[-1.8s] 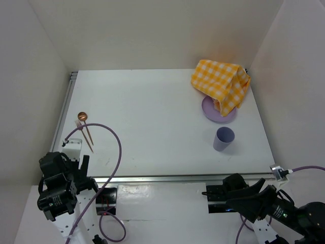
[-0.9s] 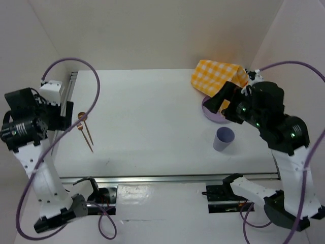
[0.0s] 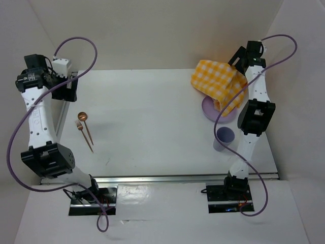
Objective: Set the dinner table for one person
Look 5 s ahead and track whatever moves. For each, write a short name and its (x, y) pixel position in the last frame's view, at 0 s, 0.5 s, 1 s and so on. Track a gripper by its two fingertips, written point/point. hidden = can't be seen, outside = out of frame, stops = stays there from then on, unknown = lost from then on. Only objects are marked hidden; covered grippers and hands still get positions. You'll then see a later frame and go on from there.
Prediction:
yellow checkered cloth: (220, 84) (215, 83) (182, 81) (150, 97) (143, 118) (137, 117) (135, 119) (138, 117) (145, 118) (150, 119) (151, 119)
robot's left gripper: (58, 95)/(76, 98) (87, 91)/(103, 95) (92, 102)/(107, 106) (90, 108)/(105, 113) (93, 123)/(107, 127) (97, 133)/(111, 134) (88, 126)/(103, 127) (88, 128)/(103, 129) (98, 123)/(113, 127) (98, 124)/(113, 128) (106, 136)/(110, 138)
robot's right gripper: (231, 65)/(243, 74) (226, 71)/(226, 71) (179, 50)/(180, 50) (154, 77)/(154, 77) (132, 99)/(146, 97) (157, 104)/(173, 105) (161, 133)/(176, 136) (171, 135)/(171, 135) (186, 125)/(186, 125) (182, 111)/(182, 111) (180, 120)/(180, 120)

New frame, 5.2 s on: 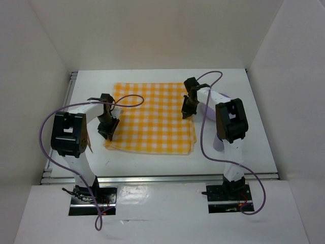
yellow checkered cloth: (151, 119) (154, 125) (154, 125) (154, 125) (154, 123) stops
purple plate: (219, 107) (219, 107) (219, 107) (219, 107) (219, 107) (219, 107) (219, 107) (219, 107) (219, 107) (218, 106) (214, 95)
robot's left gripper: (107, 139)/(111, 140) (106, 144)/(115, 148) (106, 127)/(118, 131) (105, 128)/(117, 132) (104, 130)/(116, 134) (104, 131)/(116, 134) (99, 119)/(112, 122) (88, 122)/(102, 123) (91, 125)/(105, 126) stops
robot's right gripper: (184, 118)/(184, 118) (187, 124)/(187, 124) (186, 104)/(186, 104) (182, 109)/(191, 111) (186, 108)/(191, 109) (186, 104)/(190, 105) (189, 87)/(198, 90) (217, 97)/(227, 101) (232, 108)/(239, 113) (230, 116)/(232, 118) (228, 103)/(228, 103)

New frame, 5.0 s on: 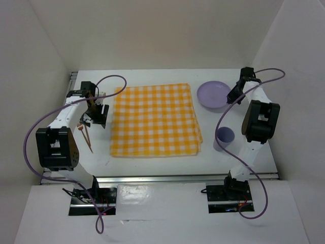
purple plate: (214, 95) (150, 104) (150, 122) stops
robot's left gripper: (91, 126)/(104, 127) (91, 126)/(105, 127) (91, 126)/(104, 127) (91, 126)/(104, 127) (88, 125)/(102, 127) (69, 129)/(80, 127) (77, 135)/(87, 133) (77, 134)/(83, 132) (82, 137)/(87, 134) (79, 139)/(85, 136) (80, 140)/(86, 138)
robot's right gripper: (228, 103)/(228, 103) (167, 105)/(167, 105) (168, 124)/(168, 124) (169, 125)/(169, 125) (164, 122)/(176, 124) (161, 113)/(174, 114) (163, 115)/(176, 117) (164, 113)/(177, 115) (164, 112)/(178, 113) stops

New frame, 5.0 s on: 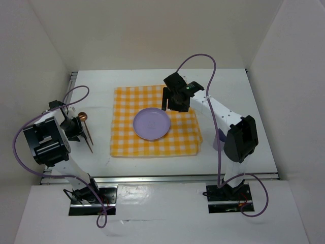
copper fork: (84, 135) (81, 136) (80, 136) (84, 123) (115, 106) (125, 123) stops
robot's left gripper: (80, 140)/(86, 138) (81, 140)/(83, 139) (81, 139)/(81, 139) (81, 127)/(81, 127) (118, 110)/(118, 110) (126, 127)/(126, 127) (125, 126)/(125, 126) (123, 127)/(126, 126) (118, 122)/(126, 121) (83, 119)/(90, 115) (80, 131)/(87, 128)
robot's right gripper: (165, 110)/(179, 111) (165, 110)/(179, 111) (166, 109)/(180, 110) (168, 109)/(181, 110) (178, 105)/(192, 108) (184, 106)/(198, 110) (185, 106)/(199, 110) (185, 106)/(199, 110) (185, 106)/(199, 110) (184, 106)/(198, 110) (181, 103)/(195, 106)

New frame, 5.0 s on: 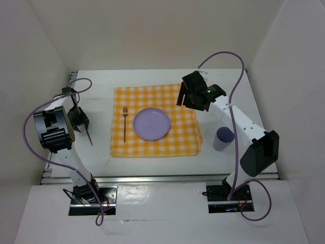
copper spoon: (85, 127) (84, 127) (89, 126) (96, 108) (112, 93) (118, 96) (117, 97) (160, 92) (178, 111) (178, 113) (177, 114)
robot's left gripper: (80, 131)/(87, 128) (84, 132)/(87, 130) (91, 129)/(91, 129) (96, 111)/(96, 111) (114, 97)/(114, 97) (120, 100)/(120, 100) (118, 100)/(120, 100) (107, 99)/(115, 96) (95, 103)/(103, 100) stops
robot's right gripper: (181, 103)/(195, 106) (180, 101)/(194, 104) (180, 101)/(194, 104) (156, 109)/(167, 108) (119, 115)/(126, 112) (114, 112)/(119, 111) (118, 111)/(118, 111) (159, 105)/(159, 105) (181, 122)/(182, 122) (178, 124)/(178, 124) (177, 124)/(177, 125)

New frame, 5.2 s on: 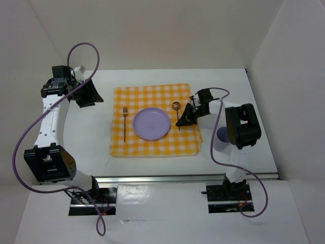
purple cup: (223, 139) (223, 139) (223, 139) (223, 139) (223, 139) (223, 139) (223, 139) (222, 137) (210, 124) (189, 102) (173, 84)
robot's left gripper: (95, 103)/(103, 100) (95, 104)/(103, 100) (95, 104)/(103, 100) (95, 104)/(102, 101) (92, 104)/(100, 101) (92, 104)/(100, 101) (93, 103)/(101, 101) (93, 103)/(101, 101) (93, 104)/(100, 101) (89, 104)/(97, 102) (89, 106)/(97, 104)
robot's right gripper: (177, 125)/(177, 125) (176, 126)/(178, 127) (177, 126)/(181, 129) (173, 100)/(181, 101) (231, 117)/(242, 122) (227, 135)/(234, 141) (229, 140)/(234, 148) (229, 143)/(229, 143) (223, 109)/(223, 109) (182, 80)/(182, 80) (181, 83)/(181, 83)

